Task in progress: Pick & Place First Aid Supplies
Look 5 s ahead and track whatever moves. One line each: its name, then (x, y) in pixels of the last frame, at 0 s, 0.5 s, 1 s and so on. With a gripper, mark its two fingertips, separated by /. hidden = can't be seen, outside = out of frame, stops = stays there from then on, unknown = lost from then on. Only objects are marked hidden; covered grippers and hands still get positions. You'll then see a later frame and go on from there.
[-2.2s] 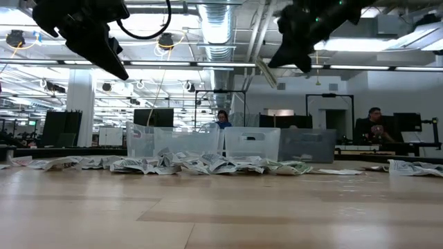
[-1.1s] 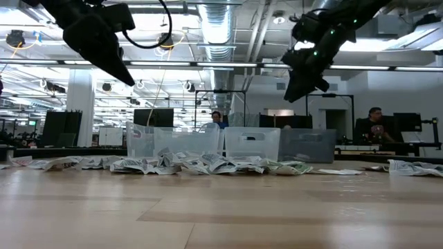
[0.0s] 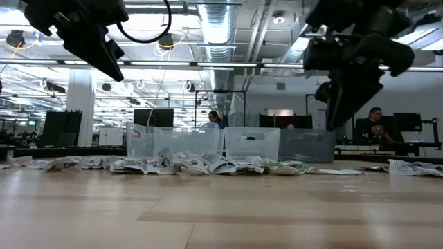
flat white packet: (339, 172) (340, 166) (340, 161) (333, 146) (297, 92) (288, 87) (291, 106) (296, 138) (299, 157) (299, 157) hidden
robot's left gripper: (121, 80)/(118, 78) (122, 80)/(119, 78) (123, 82)/(120, 80) (123, 82)/(121, 80) (125, 80)/(123, 79) (130, 83)/(129, 81) stops
robot's right gripper: (333, 128)/(327, 131) (339, 169)/(332, 169) (345, 190)/(342, 189) (340, 145)/(340, 145) (295, 88)/(295, 88) (293, 87)/(294, 87) (296, 111)/(296, 111) (294, 112)/(299, 111) (275, 106)/(278, 107) (285, 99)/(279, 100) (288, 149)/(275, 147)

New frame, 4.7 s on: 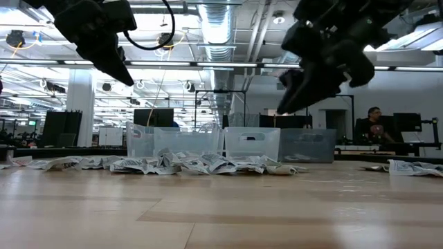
green and white packet: (287, 168) (287, 168) (289, 168) (291, 165) (282, 142) (274, 99) (280, 86) (289, 111) (296, 146) (298, 156) (298, 156)
robot's right gripper: (286, 115)/(278, 116) (291, 164)/(277, 160) (298, 170)/(286, 167) (299, 171)/(295, 170) (288, 147)/(287, 146) (269, 97)/(269, 97) (287, 88)/(287, 88) (291, 97)/(295, 96) (289, 98)/(297, 96) (273, 98)/(277, 100) (269, 99)/(268, 102)

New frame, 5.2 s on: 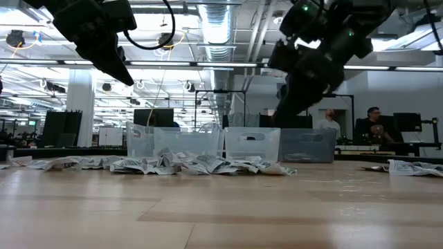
tan and white bandage packet: (278, 169) (278, 169) (279, 168) (280, 161) (282, 125) (284, 90) (301, 108) (302, 156) stops
robot's left gripper: (131, 84)/(130, 83) (131, 84)/(129, 82) (130, 84)/(129, 83) (129, 85)/(128, 83) (130, 83)/(129, 82) (132, 82)/(130, 80) (133, 81)/(132, 79) (134, 81)/(132, 79) (132, 82)/(130, 80) (122, 84)/(119, 81) (114, 80)/(111, 77)
robot's right gripper: (272, 124)/(269, 127) (286, 166)/(280, 165) (295, 191)/(289, 188) (291, 171)/(291, 170) (269, 101)/(269, 100) (291, 83)/(291, 82) (310, 98)/(310, 98) (304, 100)/(308, 97) (260, 99)/(260, 100) (255, 146)/(252, 144) (258, 150)/(253, 147)

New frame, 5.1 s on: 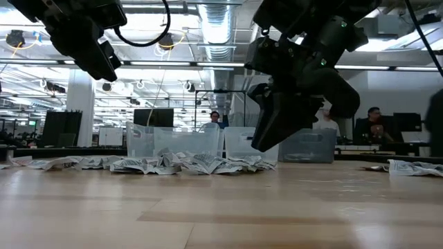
long cream bandage packet: (248, 165) (248, 165) (248, 165) (248, 165) (245, 166) (242, 167) (245, 155) (241, 100) (242, 72) (257, 87) (286, 106)
robot's left gripper: (114, 80)/(111, 76) (116, 79)/(113, 76) (116, 80)/(113, 76) (118, 84)/(114, 81) (118, 84)/(115, 80) (117, 83)/(114, 79) (117, 82)/(114, 79) (118, 82)/(114, 78) (119, 82)/(116, 78) (129, 87)/(127, 83) (147, 91)/(147, 89)
robot's right gripper: (259, 150)/(254, 148) (262, 151)/(256, 149) (265, 152)/(254, 148) (286, 173)/(274, 168) (267, 163)/(257, 157) (265, 185)/(257, 180) (264, 168)/(263, 168) (248, 82)/(248, 82) (245, 50)/(245, 50) (258, 76)/(258, 76) (292, 101)/(292, 101)

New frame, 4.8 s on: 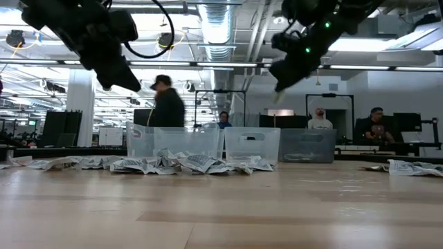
long cream bandage packet: (279, 95) (296, 122) (299, 155) stops
narrow printed bandage packet: (237, 168) (237, 168) (237, 168) (237, 168) (237, 168) (237, 168) (248, 170) (259, 172) stops
white packet with blue print: (257, 163) (257, 163) (257, 163) (257, 163) (257, 163) (257, 163) (262, 164) (272, 165) (276, 166) stops
robot's left gripper: (139, 90)/(138, 87) (157, 86)/(156, 84) (149, 96)/(149, 95) (155, 111)/(157, 110) (149, 124)/(149, 123) (134, 116)/(133, 114) (133, 116)/(132, 114) (134, 115)/(133, 113) (134, 115)/(133, 113) (129, 128)/(128, 126) (131, 127)/(130, 125)
robot's right gripper: (277, 91)/(277, 91) (295, 111)/(295, 111) (289, 116)/(295, 112) (244, 94)/(243, 94) (252, 152)/(245, 148) (231, 157)/(224, 152) (264, 185)/(253, 180) (271, 187)/(271, 187) (251, 147)/(250, 147) (260, 153)/(252, 152) (270, 159)/(252, 156)

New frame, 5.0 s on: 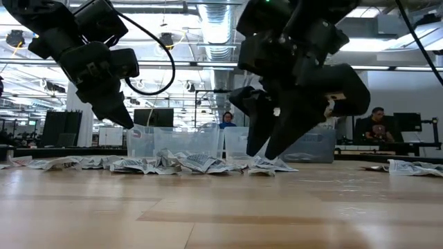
narrow printed bandage packet: (261, 172) (266, 173) (267, 173) (263, 141) (259, 108) (255, 76) (273, 106) (290, 136) (300, 154) stops
white packet with blue print: (276, 165) (278, 166) (282, 167) (275, 166) (268, 164) (261, 163) stops
robot's left gripper: (131, 127)/(130, 125) (131, 127)/(130, 124) (131, 126)/(130, 123) (142, 114)/(141, 113) (149, 77)/(149, 75) (155, 48)/(154, 45) (156, 43)/(155, 41) (156, 43)/(155, 40) (154, 38)/(153, 35) stops
robot's right gripper: (270, 159)/(252, 156) (293, 208)/(278, 203) (268, 174)/(268, 174) (213, 59)/(213, 59) (222, 17)/(222, 17) (247, 66)/(247, 66) (285, 98)/(286, 98) (285, 99)/(289, 100) (319, 98)/(319, 98) (375, 103)/(370, 106) (435, 143)/(427, 144)

